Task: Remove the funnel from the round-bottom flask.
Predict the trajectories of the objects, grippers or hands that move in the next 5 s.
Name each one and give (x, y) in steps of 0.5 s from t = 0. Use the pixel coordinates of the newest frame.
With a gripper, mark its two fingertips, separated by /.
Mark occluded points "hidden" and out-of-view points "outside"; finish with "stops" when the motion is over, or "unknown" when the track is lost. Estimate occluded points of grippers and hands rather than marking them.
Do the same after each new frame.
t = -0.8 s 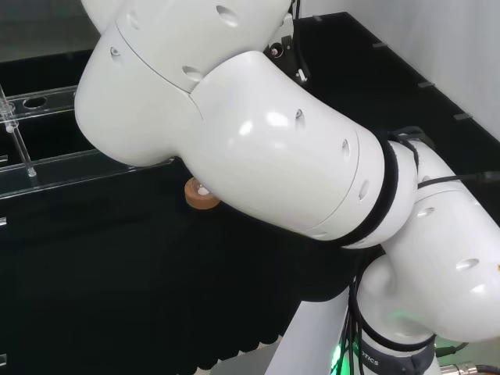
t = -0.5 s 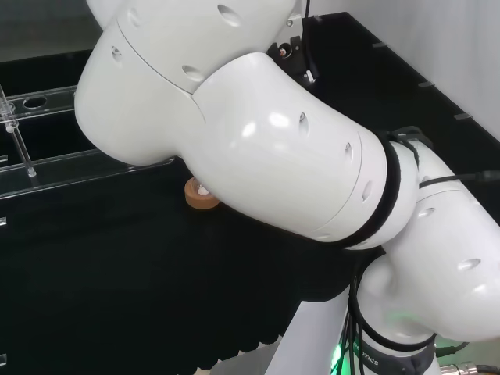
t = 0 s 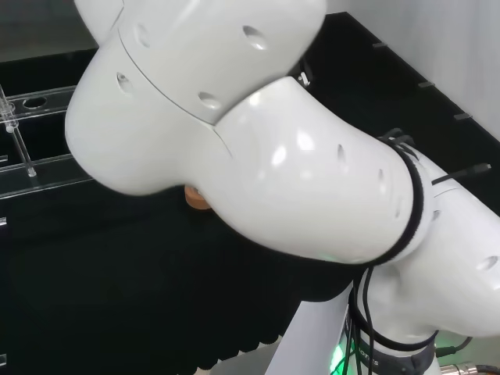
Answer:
robot gripper: (216, 127)/(261, 118) (211, 130)/(257, 120) (206, 132)/(252, 122) (198, 133)/(243, 124) (187, 137)/(233, 127) (181, 140)/(227, 130) (176, 143)/(221, 134) (173, 147)/(217, 138) (179, 148)/(209, 141) (183, 144)/(203, 139) (183, 135)/(201, 130)

